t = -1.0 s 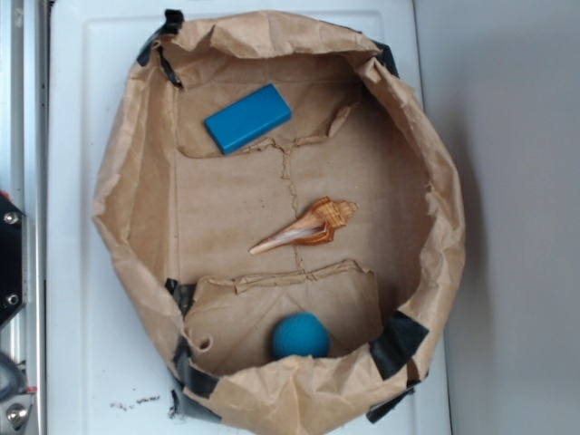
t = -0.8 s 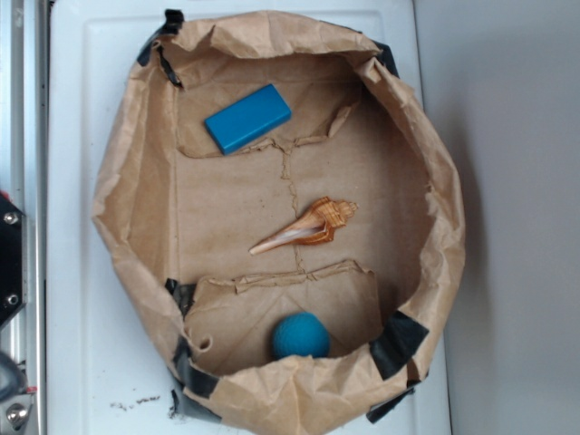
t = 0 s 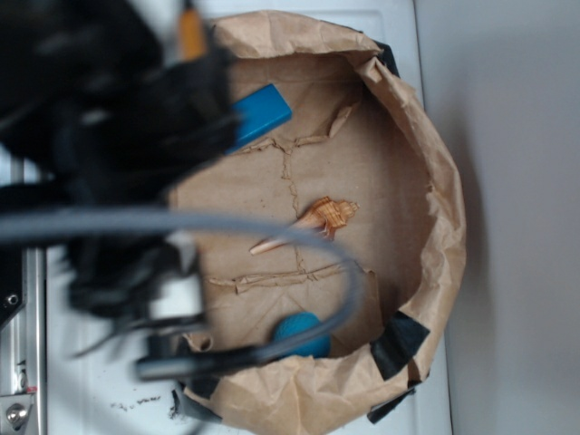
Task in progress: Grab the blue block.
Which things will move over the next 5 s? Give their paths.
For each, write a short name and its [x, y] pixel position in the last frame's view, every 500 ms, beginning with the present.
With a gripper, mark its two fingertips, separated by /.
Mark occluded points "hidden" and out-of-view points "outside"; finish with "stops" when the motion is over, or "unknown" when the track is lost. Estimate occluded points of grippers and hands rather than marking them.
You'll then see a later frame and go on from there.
blue rectangular block: [247, 119] hidden [247, 119] [247, 119] [247, 119] [247, 119] [247, 119] [247, 119] [250, 120] [248, 122] [255, 132]
black robot gripper: [186, 276]/[163, 150] [245, 249]/[227, 138] [317, 216]/[295, 127] [325, 195]/[298, 120] [316, 173]/[283, 109] [286, 165]/[253, 98] [275, 163]/[237, 98] [282, 158]/[237, 102] [286, 156]/[242, 103] [273, 160]/[244, 106] [269, 151]/[253, 102]

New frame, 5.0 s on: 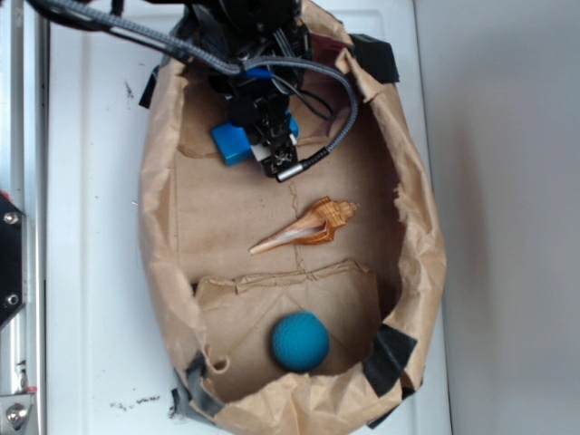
black robot gripper: [269, 151]/[253, 102] [268, 144]/[250, 102] [261, 150]/[243, 106] [275, 147]/[256, 96] [283, 143]/[264, 91] [283, 137]/[264, 93] [276, 141]/[260, 99] [273, 160]/[253, 108] [279, 168]/[252, 111] [277, 164]/[252, 108] [290, 153]/[266, 101]

